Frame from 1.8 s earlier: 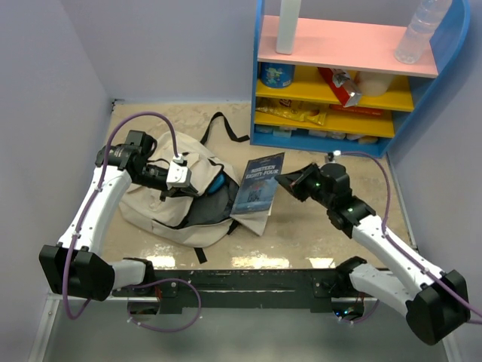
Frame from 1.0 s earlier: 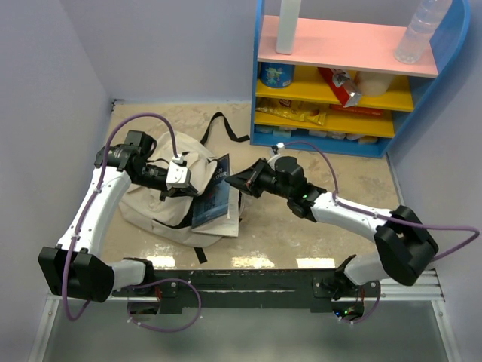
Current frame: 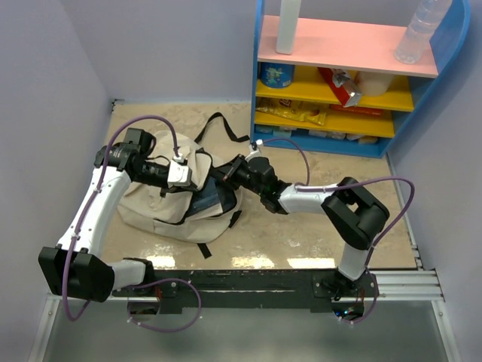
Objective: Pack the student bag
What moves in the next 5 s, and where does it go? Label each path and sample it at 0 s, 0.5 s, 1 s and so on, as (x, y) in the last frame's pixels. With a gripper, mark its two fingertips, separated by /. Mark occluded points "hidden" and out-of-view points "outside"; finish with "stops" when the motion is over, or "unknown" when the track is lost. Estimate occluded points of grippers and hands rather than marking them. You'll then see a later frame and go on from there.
beige backpack: (178, 189) (173, 192) (171, 196) stops
dark blue paperback book: (202, 192) (196, 192) (203, 199) (212, 205) (216, 208) (216, 215) (211, 217) (206, 207) hidden hidden hidden
robot's right gripper: (210, 171)/(210, 171) (205, 161)/(205, 161) (200, 176)/(204, 179) (214, 187)/(226, 191) (223, 196)/(235, 199) (229, 208)/(232, 209) (221, 210)/(224, 212) (215, 198)/(216, 198) (197, 189)/(197, 190) (173, 193)/(174, 194) (185, 199)/(199, 200)

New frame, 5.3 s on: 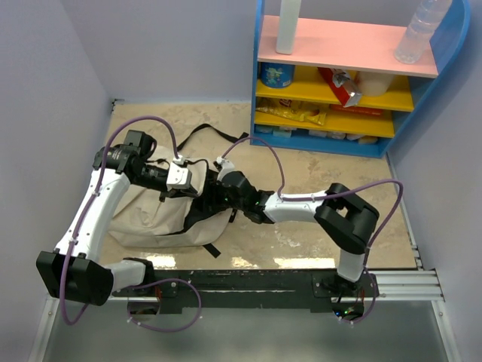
robot's left gripper: (199, 194)/(198, 195) (200, 197)/(200, 198) (201, 198)/(201, 200) (200, 201)/(200, 202) (199, 202)/(199, 203) stops
robot's right gripper: (193, 204)/(205, 202) (210, 214)/(210, 214) (217, 236)/(223, 230) (210, 231)/(213, 211) (196, 229)/(196, 223) (199, 235)/(199, 235) (202, 257)/(202, 249) (200, 221)/(202, 209) (199, 231)/(197, 219) (195, 245)/(192, 234) (189, 238)/(188, 233)

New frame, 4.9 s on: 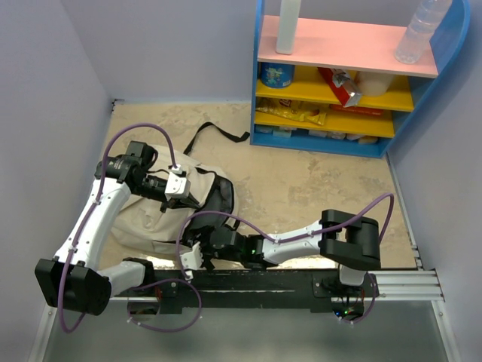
beige backpack: (173, 201) (173, 201) (175, 200) (176, 200) (178, 200) (178, 200) (178, 200) (177, 197) (181, 195) (188, 195) (194, 195)
robot's left gripper: (200, 205)/(200, 206) (201, 201)/(200, 209) (191, 188)/(188, 221) (187, 206)/(184, 234) (193, 223)/(187, 248) (192, 229)/(191, 234) (192, 230)/(191, 231) (189, 229)/(189, 230) (194, 218)/(194, 219) (216, 208)/(201, 236) (231, 198)/(231, 226)
robot's right gripper: (190, 240)/(188, 232) (189, 239)/(189, 239) (195, 238)/(195, 238) (208, 236)/(208, 236) (214, 229)/(214, 229) (217, 229)/(217, 229) (234, 207)/(234, 207) (233, 187)/(233, 187) (250, 188)/(250, 188) (257, 201)/(257, 201) (260, 203)/(260, 203)

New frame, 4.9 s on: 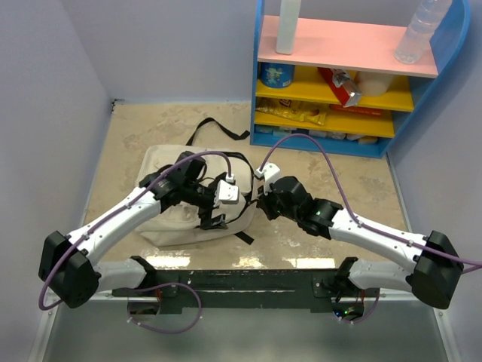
beige backpack: (194, 195) (194, 195) (196, 195) (200, 197) (202, 197) (204, 197) (197, 195) (186, 191) (174, 179) stops
robot's left gripper: (230, 198)/(227, 227) (236, 198)/(240, 225) (237, 215)/(237, 217) (244, 221)/(244, 223) (243, 225)/(242, 226) (246, 223)/(245, 224) (235, 228)/(234, 229) (193, 207)/(190, 216) (190, 192)/(181, 222) (198, 201)/(196, 229) (198, 210)/(198, 213)
robot's right gripper: (259, 203)/(259, 203) (260, 202)/(260, 202) (262, 200)/(262, 200) (262, 192)/(262, 192) (264, 193)/(264, 193) (262, 185)/(262, 185) (268, 200)/(268, 200) (237, 219)/(237, 219) (219, 208)/(219, 208) (220, 198)/(220, 198) (220, 191)/(220, 191)

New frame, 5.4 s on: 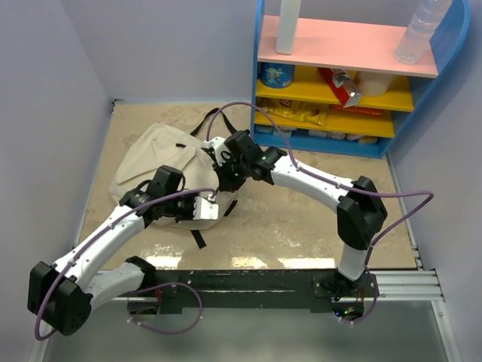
beige backpack: (172, 176) (175, 178) (179, 180) (180, 182) (178, 184) (178, 184) (178, 183) (178, 183) (179, 183) (181, 183) (183, 184)
robot's left gripper: (202, 212)/(202, 214) (204, 211)/(203, 218) (225, 169)/(223, 193) (242, 166)/(241, 187) (212, 153)/(212, 179) (220, 178)/(210, 205) (229, 189)/(218, 211) (229, 195)/(223, 206) (225, 198)/(224, 199) (224, 205)/(223, 206) (224, 211)/(223, 212)
robot's right gripper: (222, 187)/(222, 187) (230, 189)/(230, 189) (246, 202)/(246, 202) (234, 210)/(234, 210) (228, 205)/(228, 205) (221, 194)/(221, 194) (218, 193)/(218, 193) (220, 194)/(220, 194) (216, 197)/(225, 190) (242, 152)/(260, 150) (224, 169)/(238, 170)

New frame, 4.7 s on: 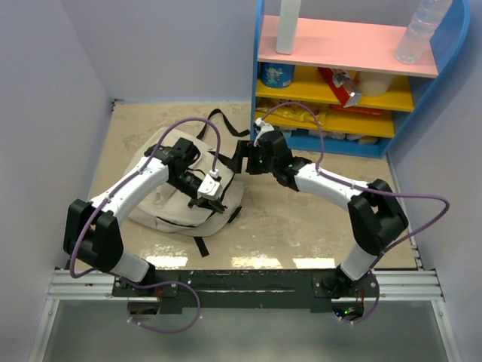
robot's left gripper: (224, 211)/(223, 212) (224, 213)/(223, 214) (223, 216)/(222, 217) (223, 216)/(222, 217) (230, 201)/(229, 202) stops
robot's right gripper: (229, 165)/(247, 165) (224, 169)/(225, 170) (225, 166)/(225, 166) (231, 161)/(243, 163) (228, 213)/(239, 208) (213, 205)/(223, 201) (219, 209)/(228, 205) (217, 211)/(226, 207) (210, 210)/(219, 207) (202, 217)/(212, 213) (202, 215)/(208, 213)

